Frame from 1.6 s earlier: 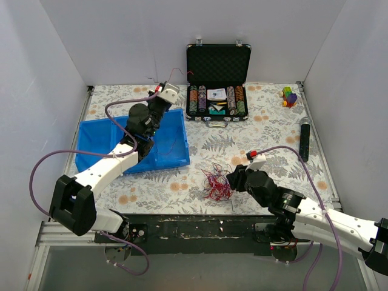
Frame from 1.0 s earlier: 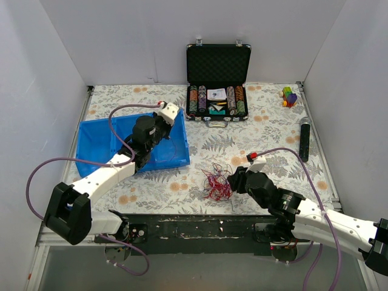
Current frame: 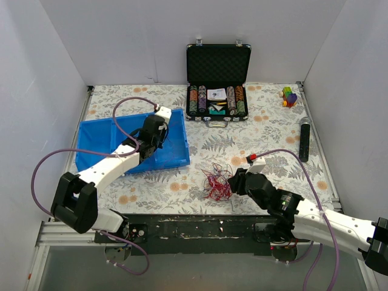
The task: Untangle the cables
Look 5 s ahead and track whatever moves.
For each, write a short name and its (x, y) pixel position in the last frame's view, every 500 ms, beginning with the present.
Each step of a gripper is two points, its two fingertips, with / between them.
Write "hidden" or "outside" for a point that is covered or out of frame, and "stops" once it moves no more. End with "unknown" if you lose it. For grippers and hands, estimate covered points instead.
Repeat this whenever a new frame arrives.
robot's left gripper: (155, 136)/(156, 137) (159, 134)/(160, 135) (164, 124)/(177, 132) (161, 120)/(177, 136) (170, 169)/(172, 188) (168, 165)/(169, 175) (175, 148)/(176, 150) (174, 143)/(175, 144) (171, 142)/(180, 158) (172, 158)/(179, 171) (174, 160)/(176, 164)

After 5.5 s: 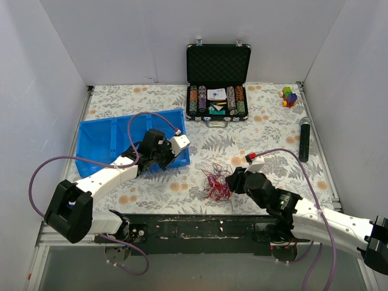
tangled bundle of red cables: (217, 184) (217, 184) (217, 184) (217, 184) (217, 184) (218, 184) (217, 184) (206, 180) (205, 179) (205, 173) (207, 177)
thin dark purple cable: (216, 179) (216, 179) (216, 179) (216, 179) (216, 179) (217, 180) (216, 179) (205, 175) (204, 173) (203, 160) (199, 134)
thin dark purple cable: (218, 181) (218, 181) (218, 181) (218, 181) (218, 181) (219, 181) (218, 181) (207, 178) (205, 176) (205, 171) (207, 175)
robot's left gripper: (174, 159)/(174, 160) (176, 137)/(176, 138) (170, 151)/(171, 152) (169, 127)/(178, 136) (194, 173)/(200, 187) (202, 181)/(208, 191) (206, 179)/(207, 180) (206, 170)/(207, 171) (207, 169)/(207, 170) (210, 145)/(210, 146) (203, 111)/(204, 112)
robot's right gripper: (226, 177)/(233, 177) (226, 177)/(233, 177) (228, 177)/(235, 177) (228, 178)/(235, 177) (227, 177)/(235, 177) (227, 178)/(235, 177) (225, 179)/(232, 178) (213, 177)/(221, 175) (211, 170)/(211, 170) (214, 173)/(214, 173) (220, 176)/(220, 176)

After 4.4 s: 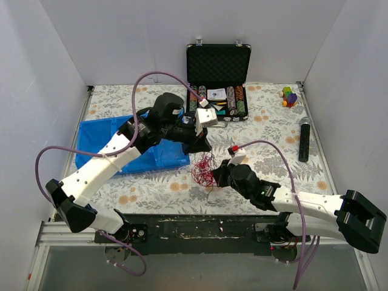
tangled bundle of red cables: (204, 172) (207, 176) (209, 180) stops
thin dark purple cable: (204, 165) (200, 140) (197, 115) (184, 99) (166, 85) (78, 14) (126, 45) hidden hidden (104, 91) (114, 96)
thin dark purple cable: (205, 170) (207, 174) (209, 177) (208, 179) (206, 180) (196, 179) stops
robot's left gripper: (211, 149)/(211, 150) (206, 122)/(206, 123) (183, 48)/(185, 50) outside outside outside outside outside (114, 49)/(116, 50) (97, 32)/(99, 32) (93, 36)/(95, 37)
robot's right gripper: (212, 171)/(212, 171) (220, 177)/(220, 177) (227, 184)/(227, 184) (230, 186)/(230, 186) stops

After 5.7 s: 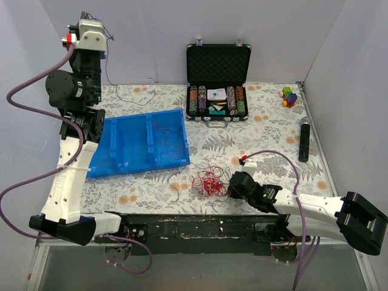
thin dark purple cable: (115, 76) (122, 104) (128, 129) (135, 145) (135, 149) stops
thin dark purple cable: (195, 179) (195, 179) (195, 179) (195, 179) (195, 179) (195, 179) (196, 180) (198, 180) (199, 180) (205, 174) (213, 157)
robot's left gripper: (85, 12)/(87, 12) (106, 54)/(108, 55) (113, 77)/(114, 78) (135, 120)/(136, 121) (131, 132)/(141, 137) (133, 109)/(150, 123) (179, 164)/(183, 184) (193, 161)/(194, 176) (195, 162)/(195, 174) (190, 172)/(190, 174) (206, 124)/(207, 125)
robot's right gripper: (229, 188)/(229, 188) (229, 188)/(229, 188) (228, 188)/(228, 188) (229, 188)/(229, 188) (229, 188)/(229, 188) (230, 189)/(230, 189) (231, 188)/(231, 188) (236, 193)/(236, 193) (237, 193)/(237, 193) (239, 192)/(239, 192) (227, 177)/(238, 177)

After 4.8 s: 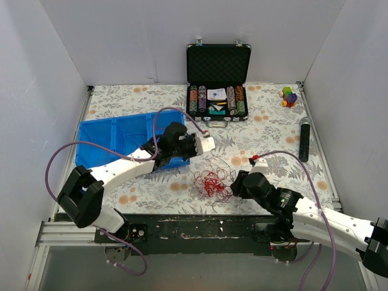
thin dark purple cable: (211, 166) (217, 138) (210, 108) (204, 102) (198, 96) (178, 65) (158, 59) (155, 68) (133, 103) (139, 111) (126, 116)
robot's left gripper: (200, 148)/(200, 149) (207, 103)/(208, 104) (202, 70)/(203, 72) (197, 63)/(198, 65) (180, 33)/(182, 35) outside outside (121, 39)/(123, 40) (114, 80)/(115, 81) (117, 100)/(119, 101) (100, 89)/(102, 90)
robot's right gripper: (232, 185)/(240, 186) (225, 170)/(237, 170) (217, 168)/(228, 166) (208, 163)/(217, 161) (210, 165)/(210, 165) (215, 178)/(215, 178) (217, 180)/(217, 180) stops

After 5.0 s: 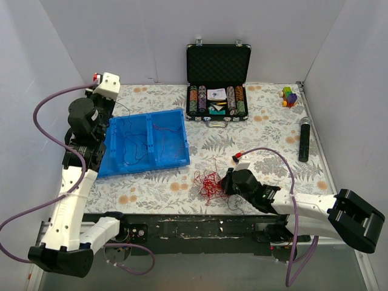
thin dark purple cable: (125, 116) (128, 124) (132, 132) (135, 139) stops
robot's left gripper: (102, 91)/(103, 91) (122, 114)/(123, 115) (130, 129)/(131, 130) (129, 133)/(138, 139) (145, 120)/(156, 141) (178, 162)/(174, 181) (176, 160)/(173, 178) (168, 153)/(168, 171) (164, 155)/(165, 173) (168, 155)/(168, 172) (166, 153)/(167, 170)
robot's right gripper: (219, 182)/(219, 182) (219, 181)/(219, 181) (221, 180)/(221, 180) (222, 181)/(222, 181) (219, 179)/(219, 179) (210, 165)/(213, 165) (212, 168)/(217, 167) (207, 168)/(212, 167) (211, 161)/(214, 160) (225, 177)/(229, 176) (219, 163)/(225, 162)

